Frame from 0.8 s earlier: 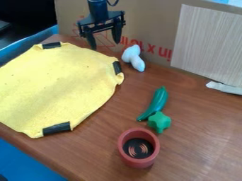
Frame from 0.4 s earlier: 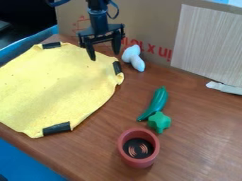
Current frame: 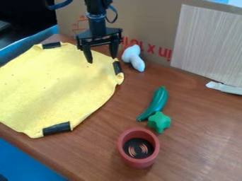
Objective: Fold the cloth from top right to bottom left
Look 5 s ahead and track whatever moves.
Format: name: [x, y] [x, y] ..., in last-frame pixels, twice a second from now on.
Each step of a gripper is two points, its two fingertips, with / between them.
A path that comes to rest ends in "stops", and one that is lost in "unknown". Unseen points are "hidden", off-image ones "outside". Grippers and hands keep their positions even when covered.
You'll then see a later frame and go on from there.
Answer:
yellow cloth with black tape: [52, 87] [52, 87] [52, 87] [52, 87] [52, 87] [52, 87] [50, 86] [43, 87] [37, 89] [31, 88] [25, 86]
black robot gripper: [90, 63]/[114, 59] [97, 68]/[119, 65] [102, 71]/[124, 67] [106, 73]/[126, 69] [112, 74]/[124, 73] [115, 73]/[122, 72] [107, 57]/[112, 55] [77, 58]/[83, 56] [51, 56]/[58, 53] [33, 51]/[39, 49] [16, 54]/[22, 51]

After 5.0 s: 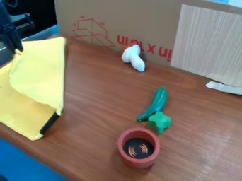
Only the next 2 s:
yellow cloth with black tape: [25, 86] [23, 85] [18, 85] [13, 84] [13, 87]
black robot gripper: [16, 54]/[22, 51] [2, 66]/[9, 63] outside outside outside

